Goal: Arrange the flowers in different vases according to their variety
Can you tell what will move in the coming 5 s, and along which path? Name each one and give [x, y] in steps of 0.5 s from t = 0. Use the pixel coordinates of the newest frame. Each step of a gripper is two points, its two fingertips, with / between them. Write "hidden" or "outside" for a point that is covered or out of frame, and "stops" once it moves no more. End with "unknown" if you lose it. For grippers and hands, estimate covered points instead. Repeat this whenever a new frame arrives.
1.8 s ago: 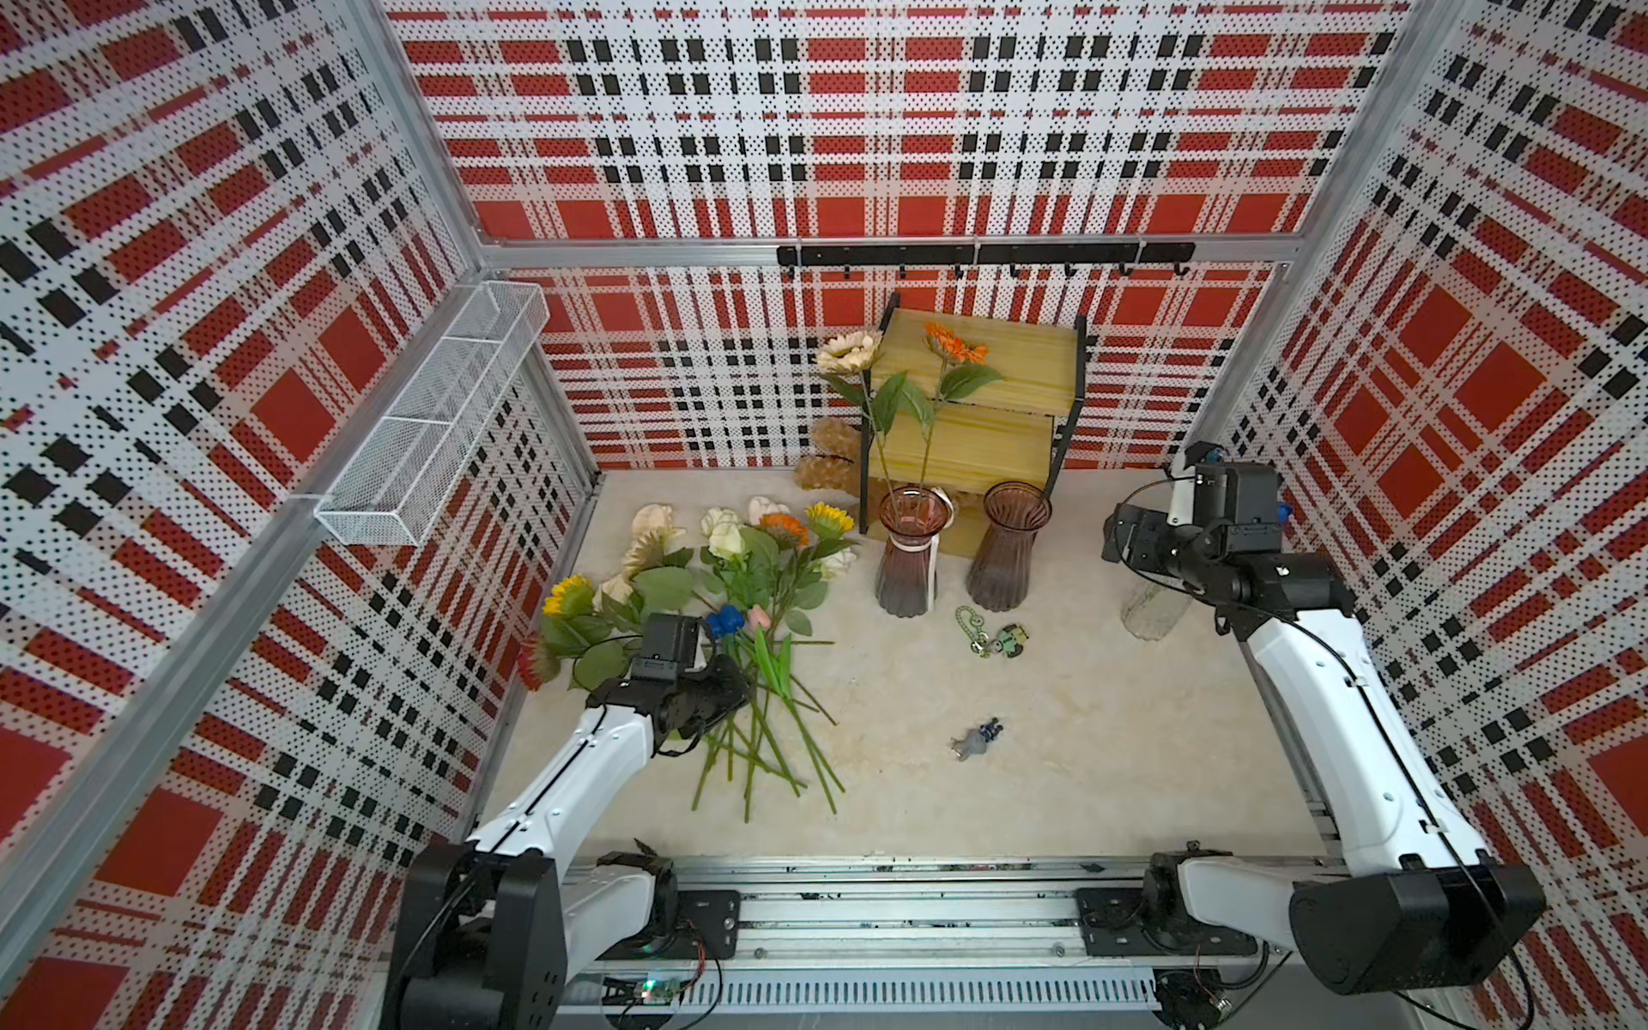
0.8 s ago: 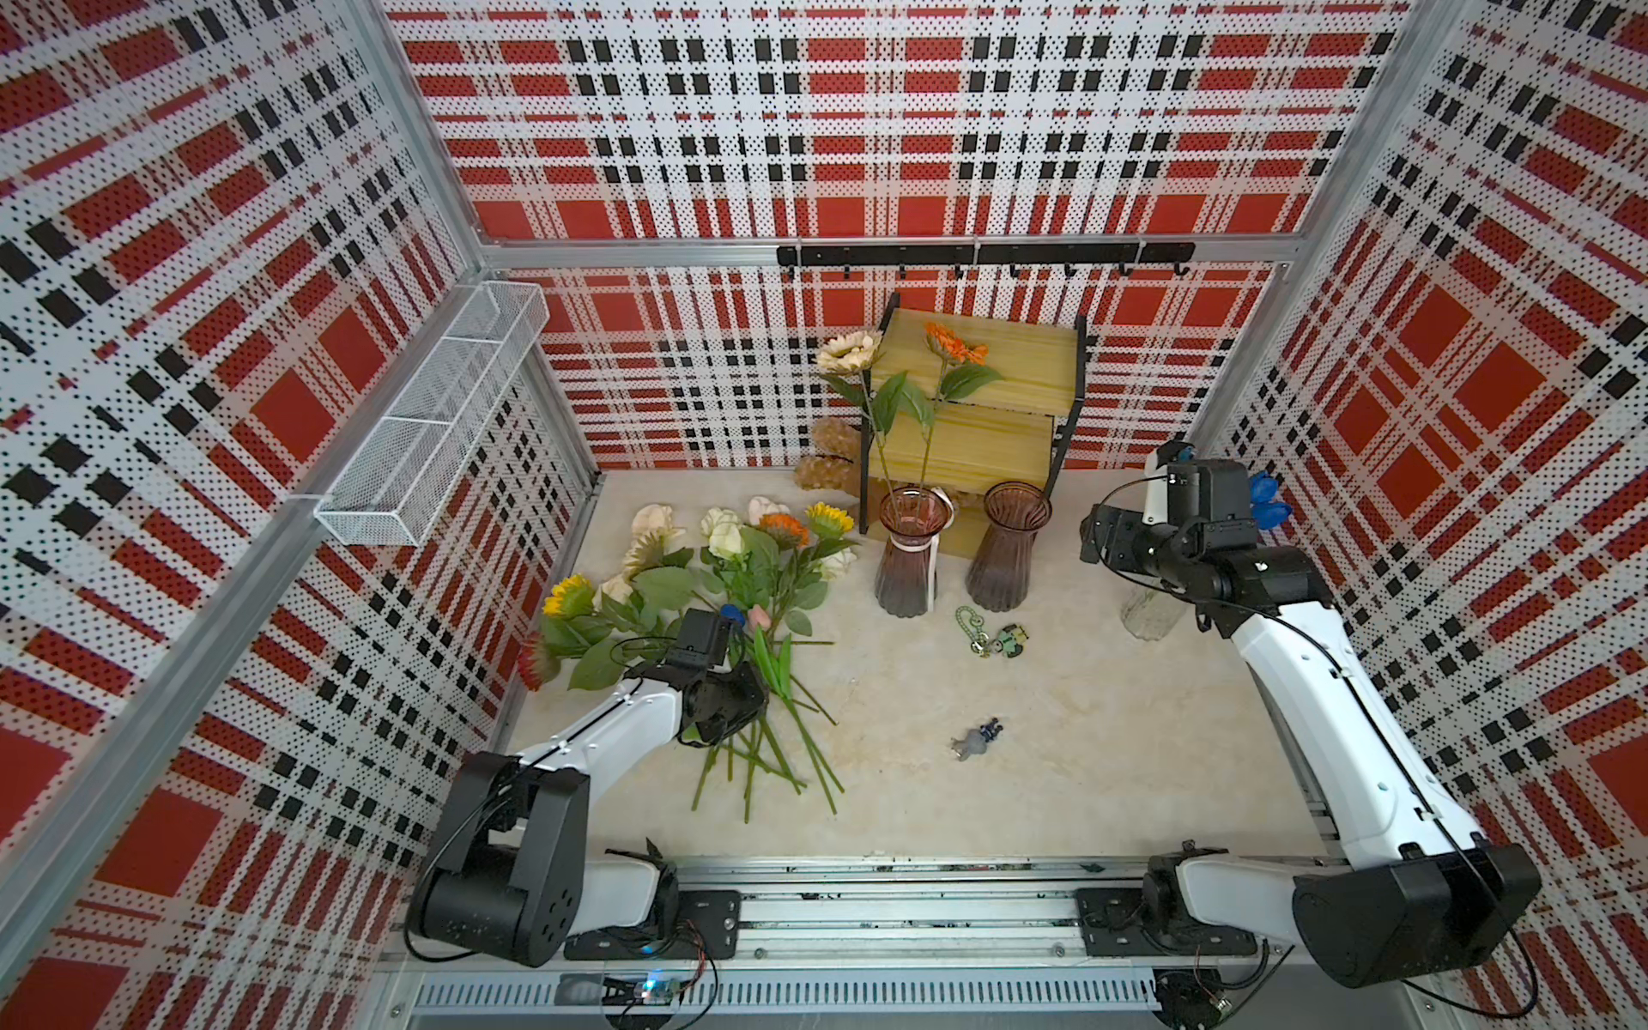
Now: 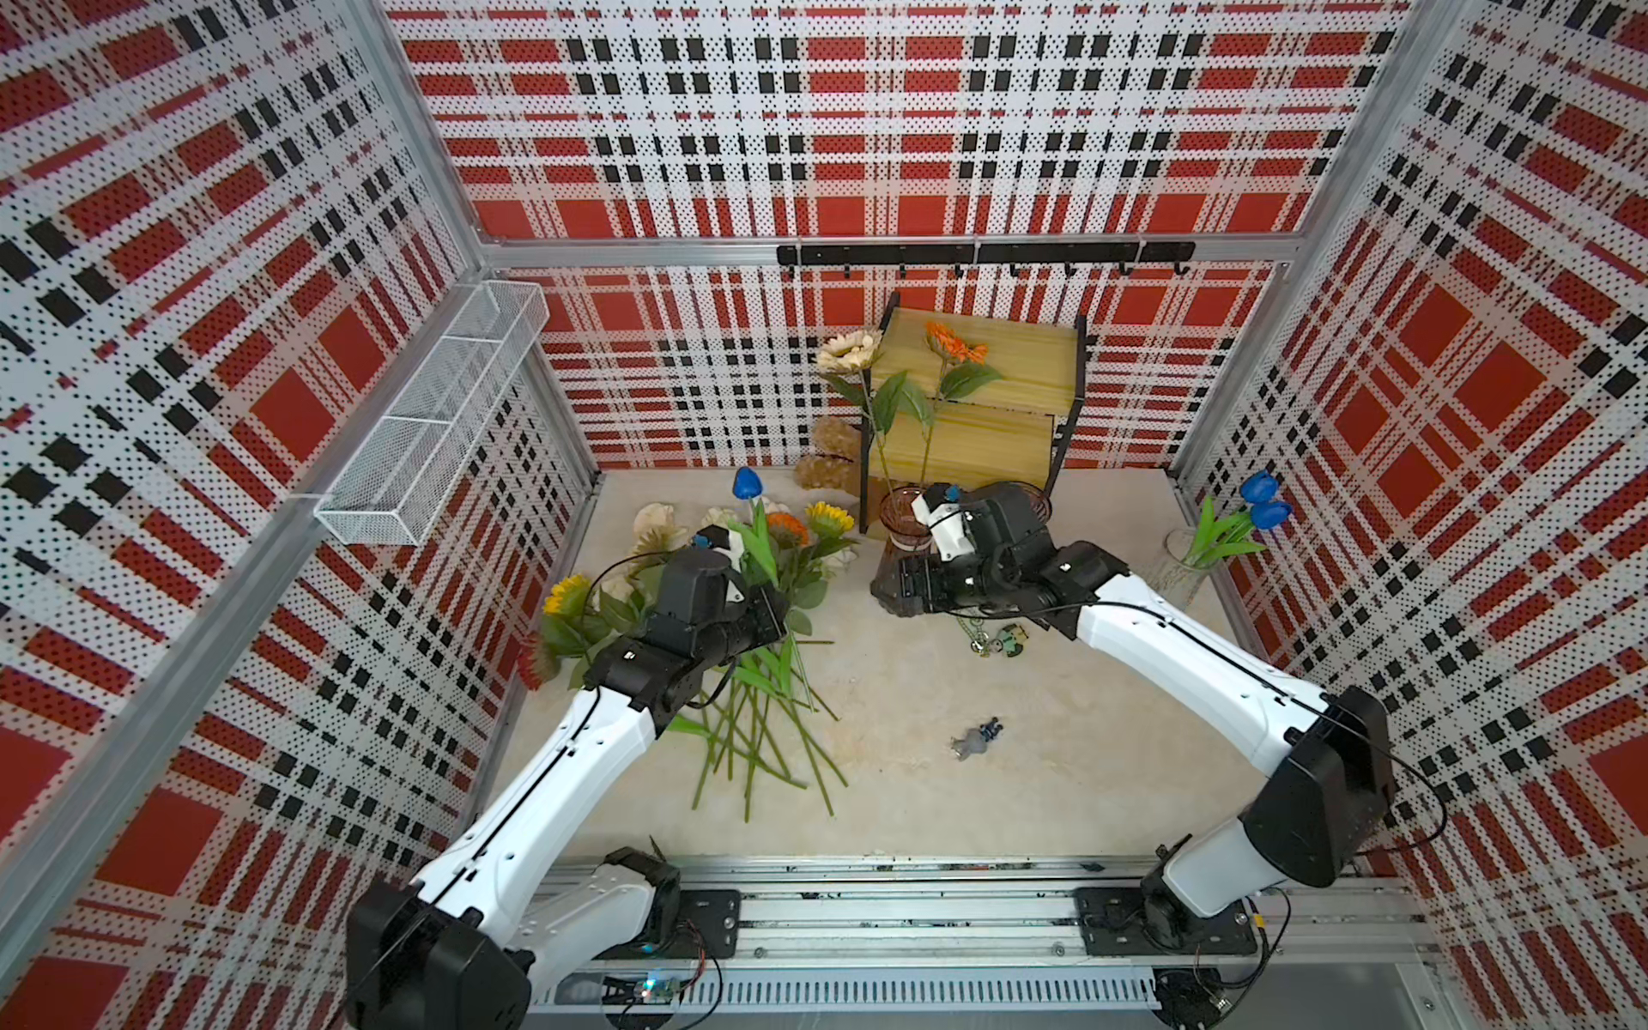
blue tulip: [765, 561] [767, 551] [769, 542] [772, 557] [775, 609] [779, 662] [780, 672] [780, 672] [774, 651] [819, 562] [1073, 383]
robot's left gripper: [782, 602]/[784, 601] [785, 585]/[788, 584] [794, 580]/[796, 579] [784, 585]/[812, 576] [729, 589]/[760, 575] [736, 660]/[765, 642] [717, 669]/[746, 646] [709, 676]/[737, 652] stops
robot's right gripper: [874, 589]/[924, 583] [807, 623]/[844, 610] [787, 619]/[818, 606] [796, 611]/[798, 610] [812, 589]/[815, 588] [818, 619]/[853, 604] [790, 693]/[817, 666] [801, 699]/[822, 675] [812, 690]/[815, 687] [825, 608]/[829, 605] [1084, 470]/[1090, 470]

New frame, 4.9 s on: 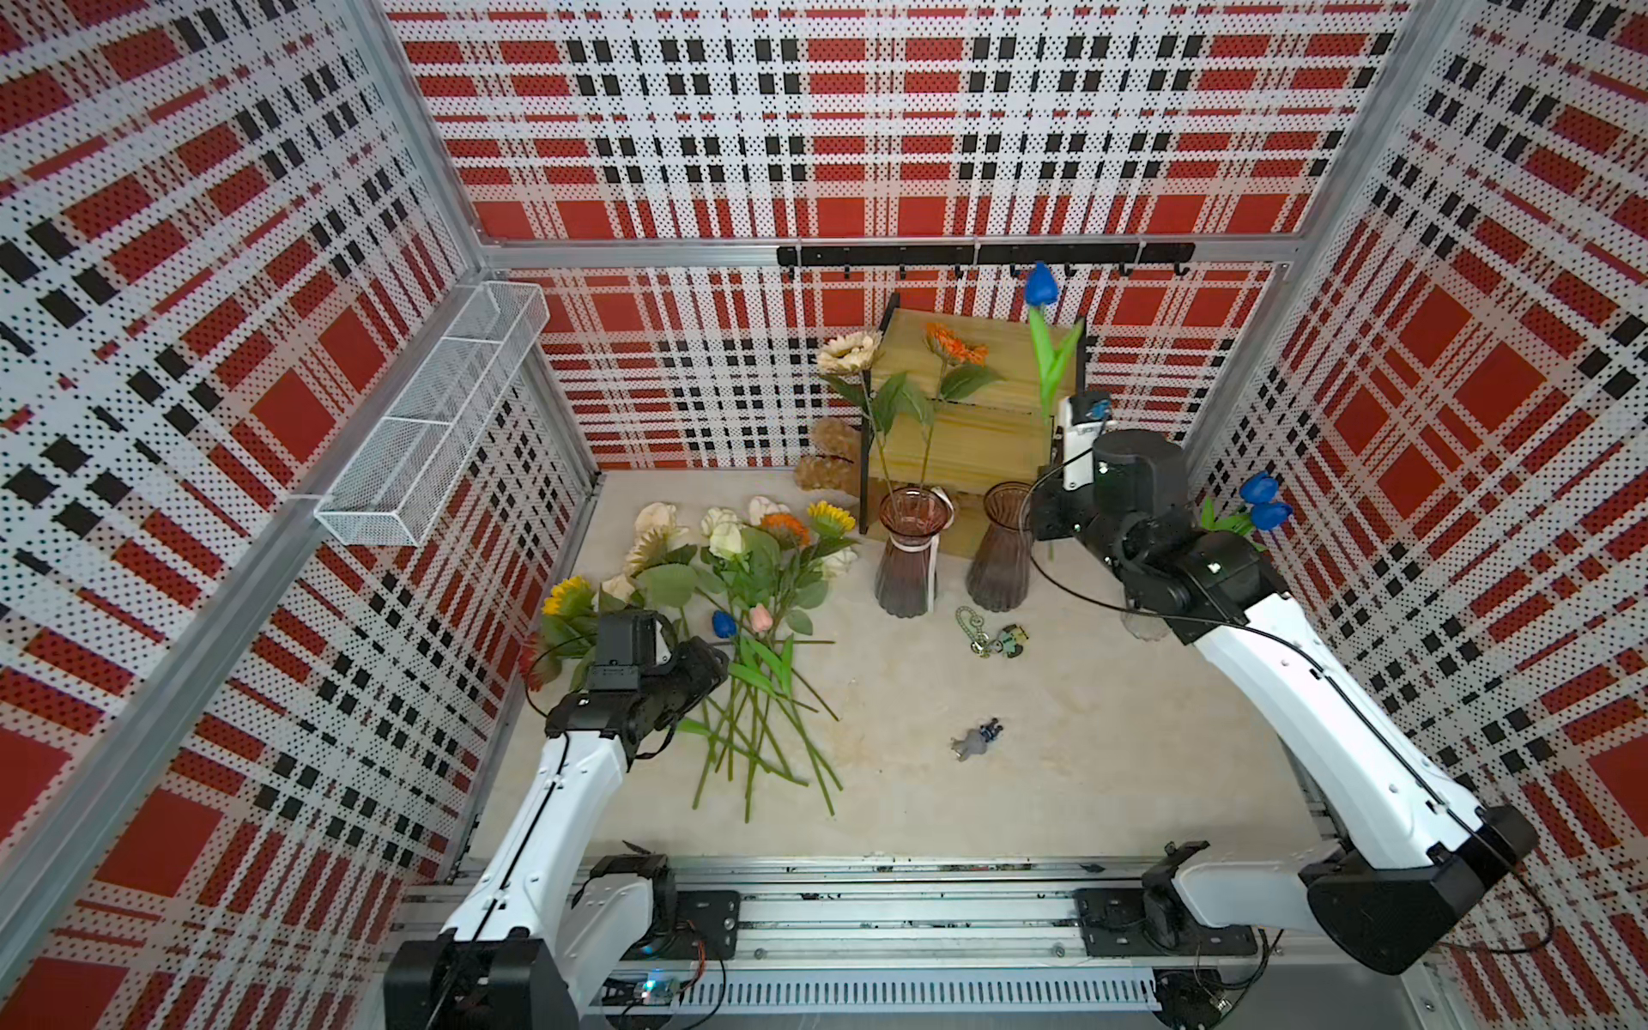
blue tulip: [1048, 379] [1171, 402] [1244, 401] [1246, 427] [1210, 486] [1186, 526] stops
robot's left gripper: [698, 683]/[726, 658] [698, 689]/[726, 664] [698, 693]/[726, 667] [698, 693]/[726, 667] [698, 693]/[726, 668] [702, 697]/[729, 672] [745, 708]/[769, 689] [767, 719]/[789, 703] [778, 716]/[794, 705] stops
robot's right gripper: [1039, 473]/[1045, 473] [1173, 482]/[1179, 483] [1214, 473]/[1220, 474] [1208, 505]/[1213, 507] [1183, 513]/[1236, 531] [1141, 527]/[1219, 552] [986, 583]/[1053, 585] [955, 598]/[1019, 598] stops

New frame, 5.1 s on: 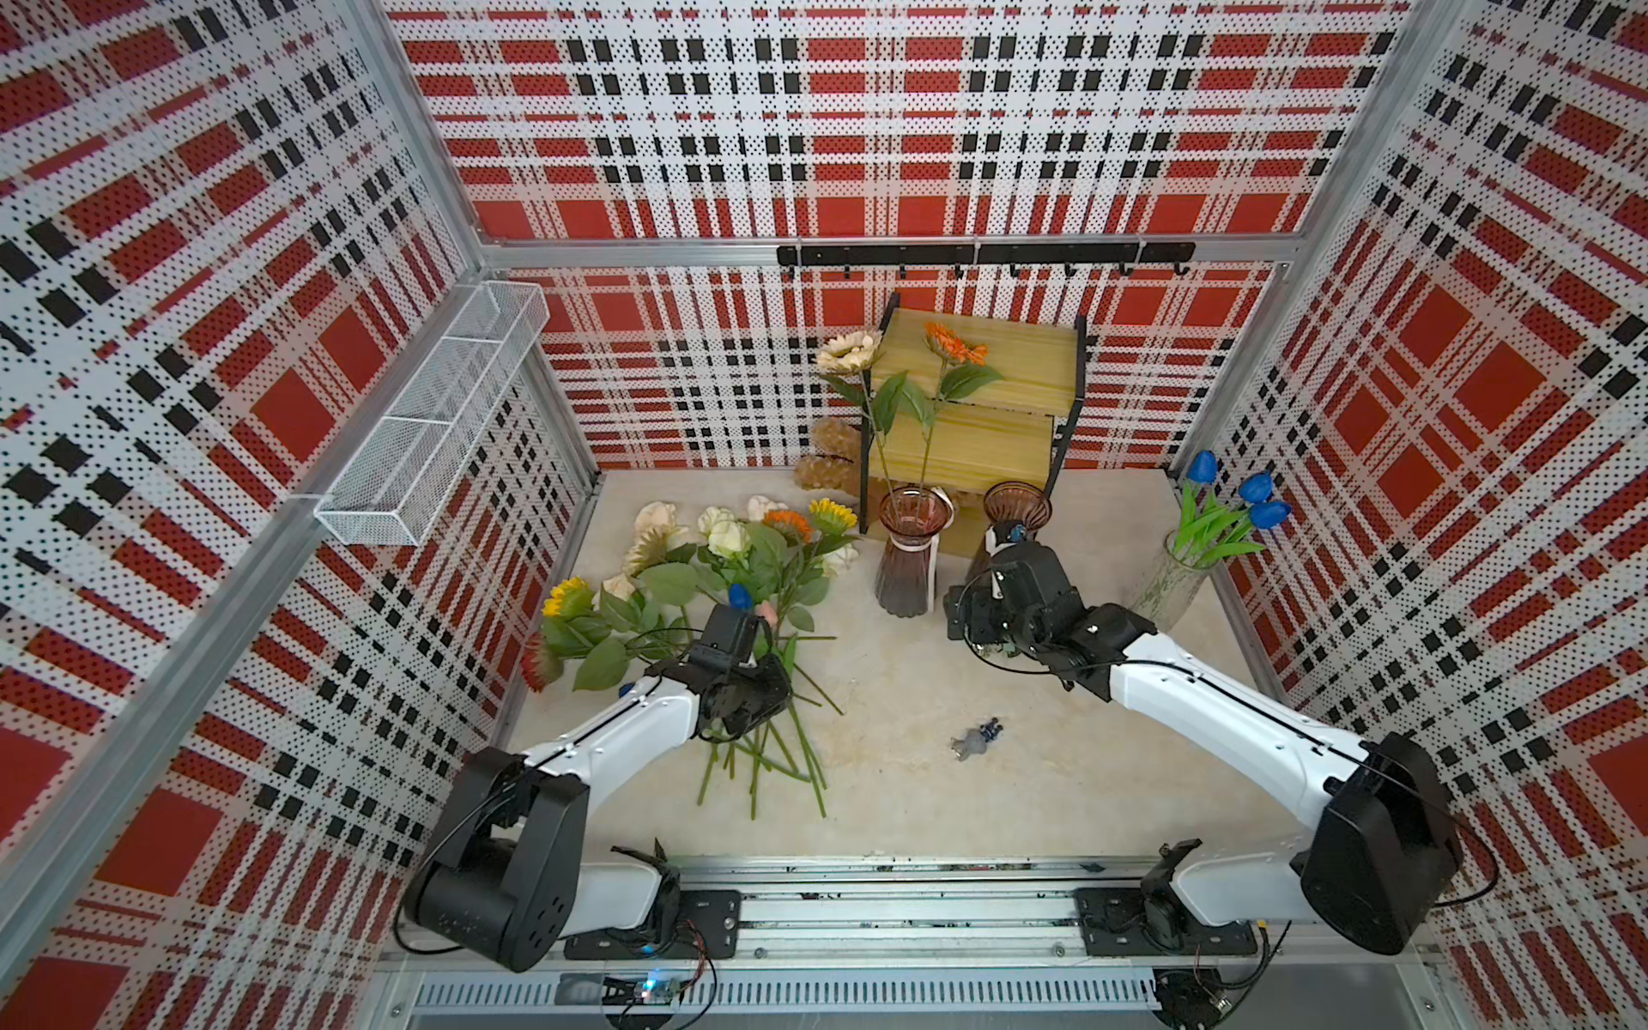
blue tulip: [770, 667] [765, 572] [778, 564] [785, 561] [841, 496] [1001, 439] [1282, 391] [1249, 397] [1231, 415] [1228, 458] [1226, 502]
robot's left gripper: [787, 699]/[789, 697] [789, 615]/[791, 614] [806, 613]/[808, 612] [809, 615]/[812, 614] [756, 620]/[786, 606] [687, 718]/[716, 692] [691, 719]/[719, 693] [689, 726]/[717, 700] stops
robot's right gripper: [944, 603]/[1007, 600] [831, 647]/[877, 627] [801, 645]/[835, 626] [803, 640]/[815, 633] [816, 616]/[819, 614] [1025, 483]/[1030, 482] [1230, 470]/[1236, 471] [1209, 472]/[1214, 472] [1202, 487]/[1207, 488] [1166, 517]/[1240, 533] [1185, 547]/[1262, 577]

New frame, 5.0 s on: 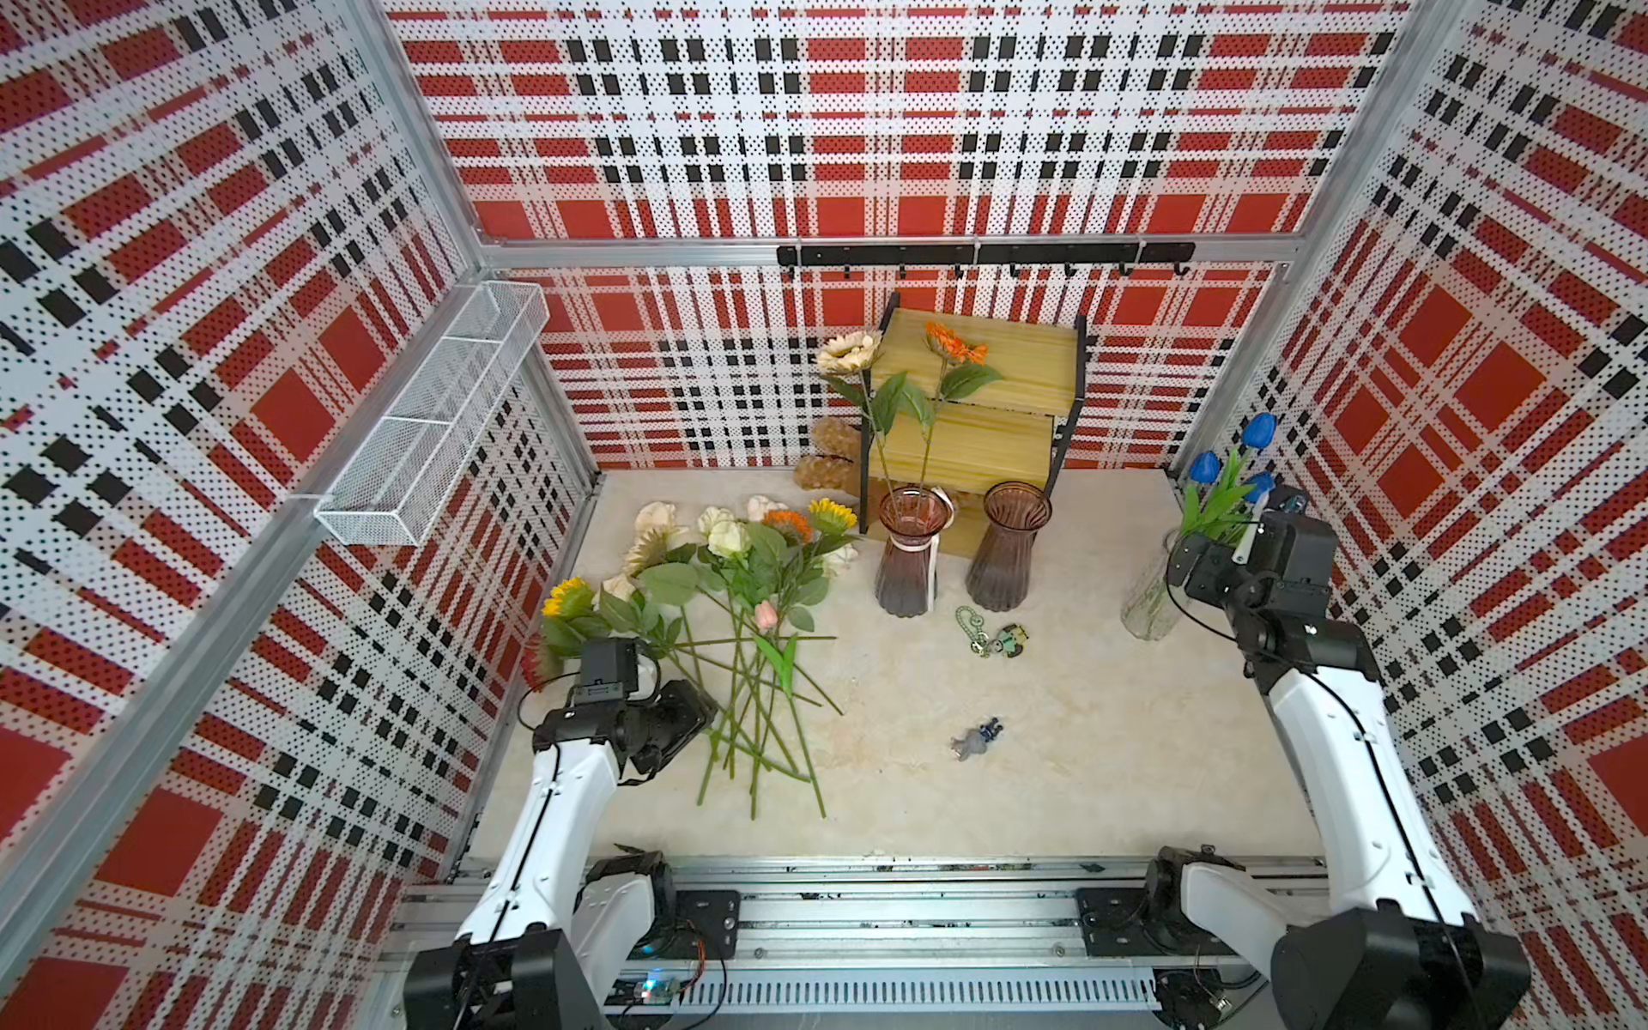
blue tulip: [703, 731] [703, 731] [703, 731] [703, 731] [707, 701] [736, 616] [763, 569] [781, 559] [797, 553] [870, 505] [998, 439]
robot's left gripper: [687, 735]/[715, 709] [696, 739]/[713, 723] [721, 747]/[734, 733] [728, 748]/[741, 735] [736, 732]/[737, 730] [755, 638]/[757, 637] [786, 620]/[788, 619] [810, 612]/[812, 612] [779, 618]/[808, 607] [758, 690]/[785, 677] [776, 721]/[801, 709]
robot's right gripper: [1185, 547]/[1262, 577] [1085, 585]/[1154, 606] [1063, 583]/[1131, 602] [1063, 579]/[1131, 599] [1040, 585]/[1105, 596] [852, 648]/[898, 627] [797, 651]/[832, 629] [796, 646]/[810, 637] [808, 637]/[811, 636] [877, 588]/[882, 586] [1010, 507]/[1016, 506]

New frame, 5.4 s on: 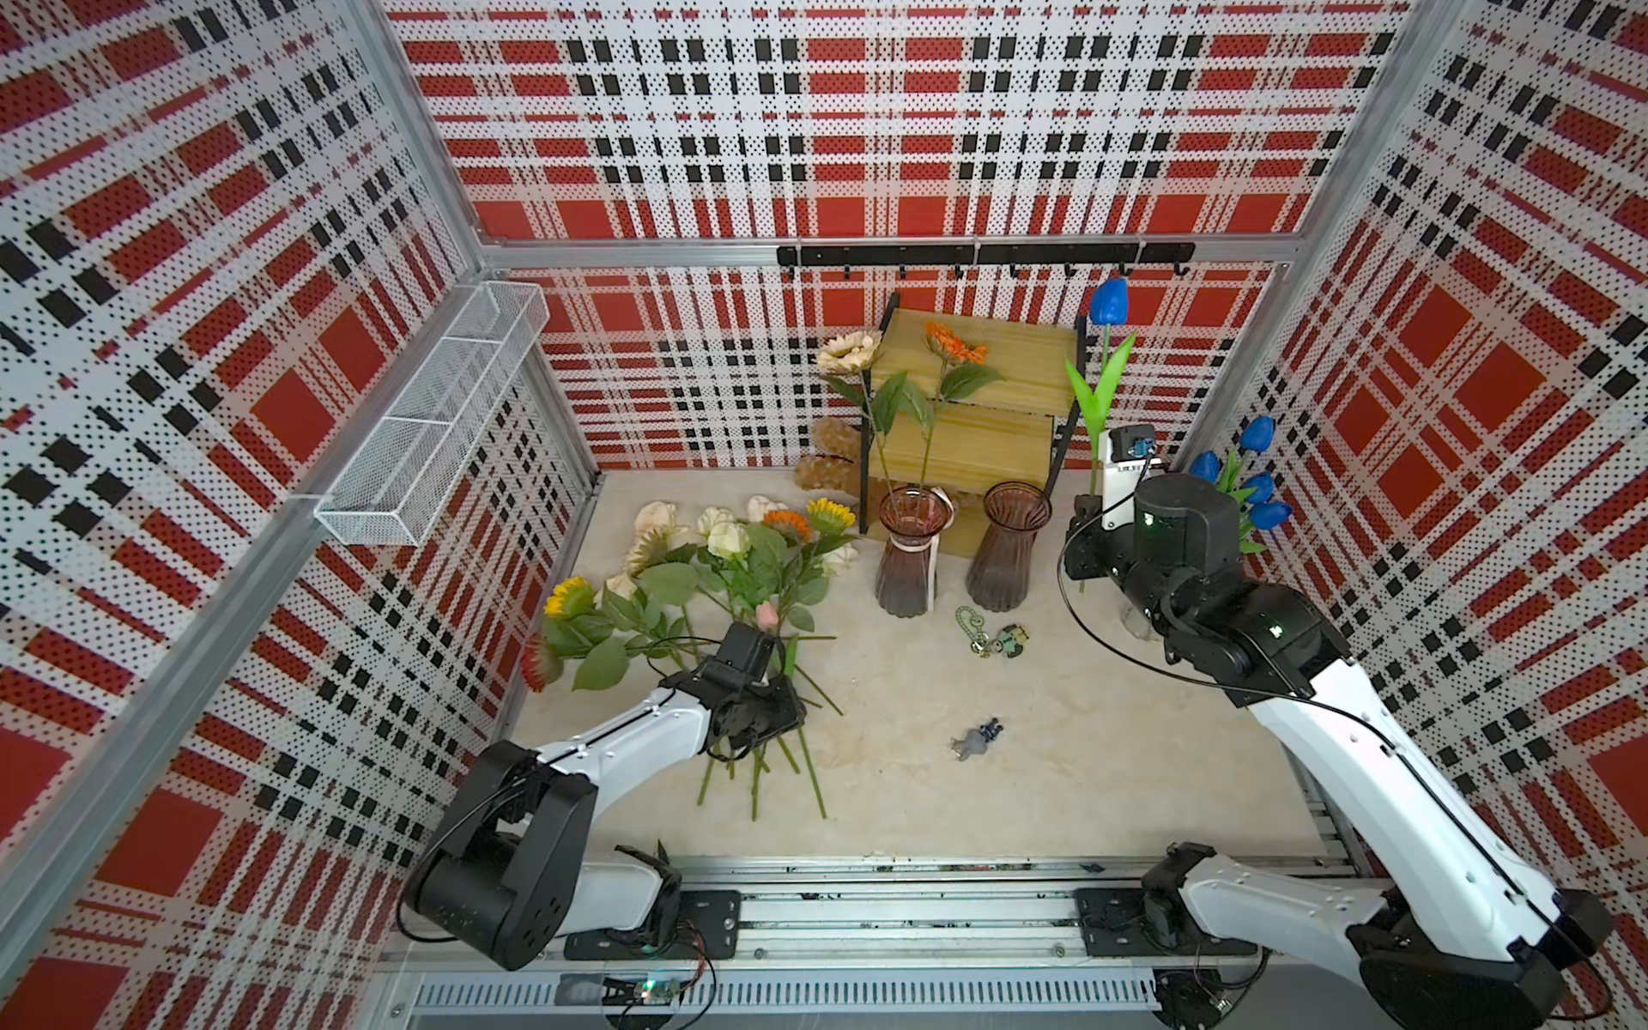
blue tulip: [1097, 409] [1152, 423] [1208, 447] [1235, 444] [1244, 423] [1241, 439] [1235, 478] [1231, 524] [1226, 538] stops
pink tulip: [785, 682] [788, 681] [795, 634] [789, 596] [772, 599] [767, 600] [767, 600] [777, 586] [799, 544] [809, 512] [817, 501]
robot's left gripper: [781, 723]/[805, 712] [796, 719]/[806, 714] [811, 667]/[814, 666] [785, 627]/[787, 626] [777, 631]/[780, 630] [777, 632]/[780, 631] [777, 632]/[780, 631] [779, 629]/[781, 628] [817, 583]/[819, 582] [818, 563]/[821, 562] [820, 562]/[823, 562]
robot's right gripper: [1079, 501]/[1086, 501] [1123, 511]/[1130, 511] [1223, 526]/[1230, 527] [1215, 517]/[1222, 519] [1213, 486]/[1219, 487] [1212, 488]/[1218, 490] [1176, 526]/[1230, 541] [1140, 536]/[1218, 551] [990, 554]/[1057, 546] [852, 615]/[898, 592] [811, 592]/[824, 584]

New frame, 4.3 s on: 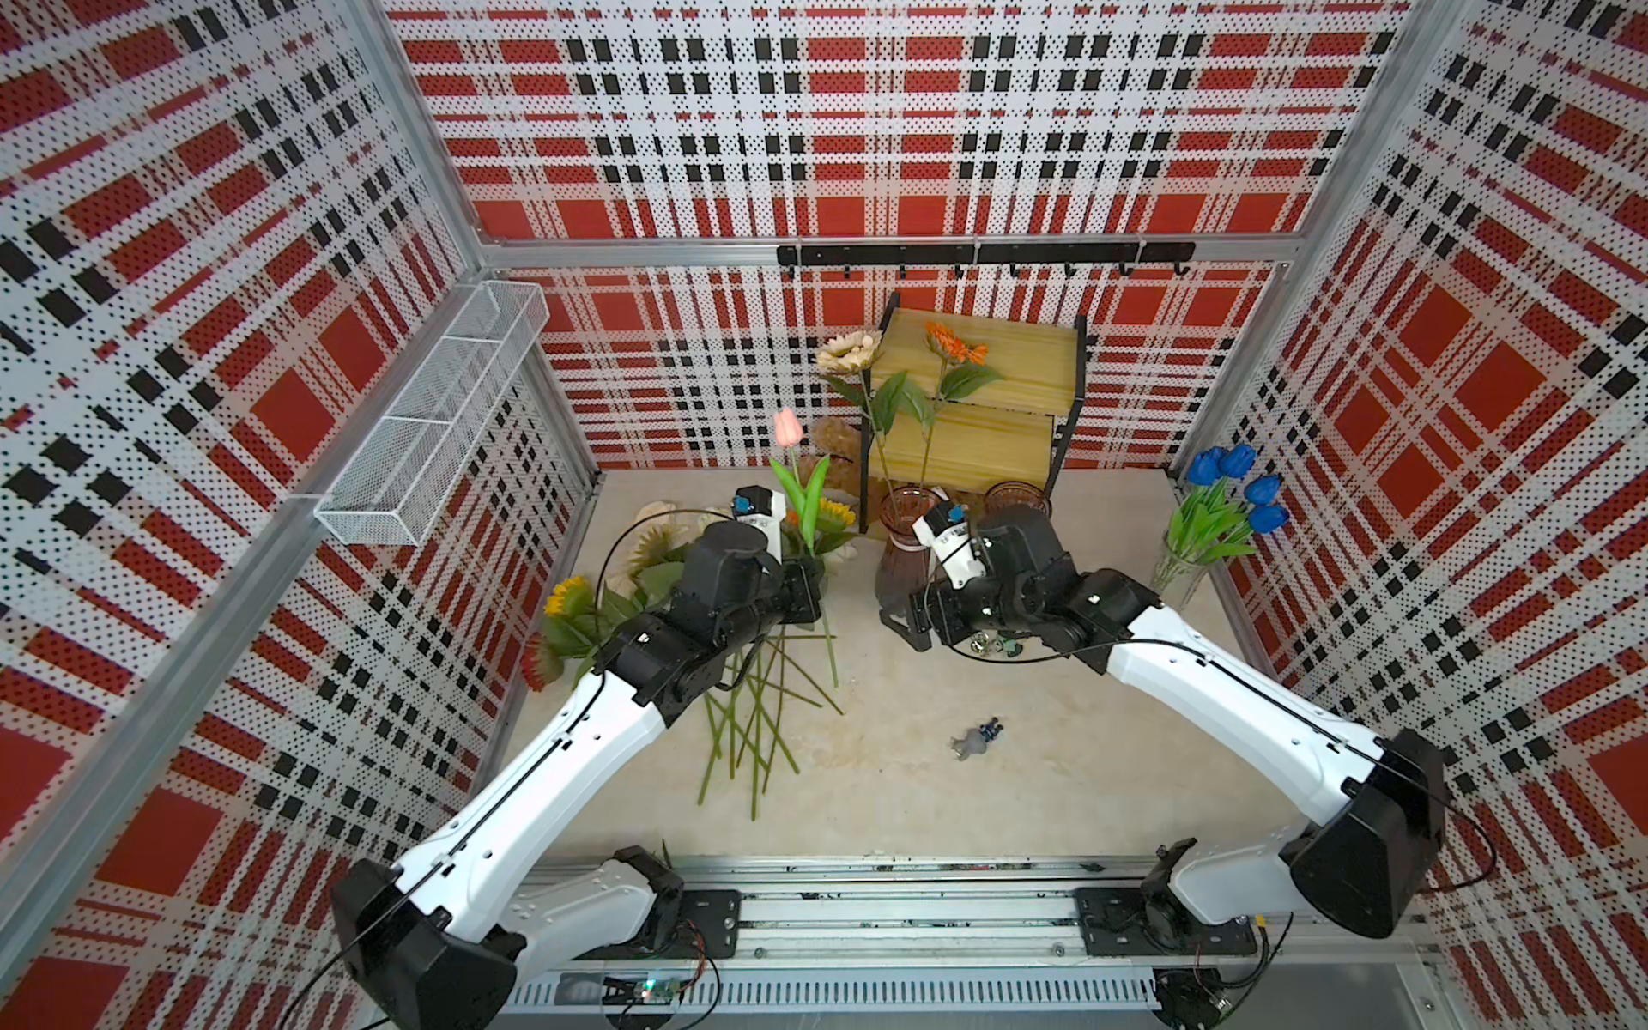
pink tulip: [806, 515] [814, 505] [822, 495] [1105, 412] [1264, 384] [1255, 420] [1235, 450] [1231, 466] [1232, 478] [1233, 490] [1231, 492]
robot's left gripper: [818, 567]/[821, 567] [820, 563]/[823, 563] [795, 559]/[829, 554] [706, 578]/[741, 563] [694, 609]/[728, 591] [685, 613]/[719, 594] [685, 618]/[718, 600] [688, 625]/[720, 605] [684, 624]/[716, 604] [675, 643]/[705, 620] [681, 666]/[699, 649]
robot's right gripper: [884, 615]/[932, 594] [813, 602]/[847, 584] [814, 582]/[817, 581] [1040, 474]/[1045, 473] [1200, 481]/[1206, 482] [1216, 474]/[1222, 475] [1175, 498]/[1250, 517] [1189, 514]/[1269, 537] [1178, 503]/[1255, 524] [1050, 496]/[1121, 497] [956, 533]/[1019, 524]

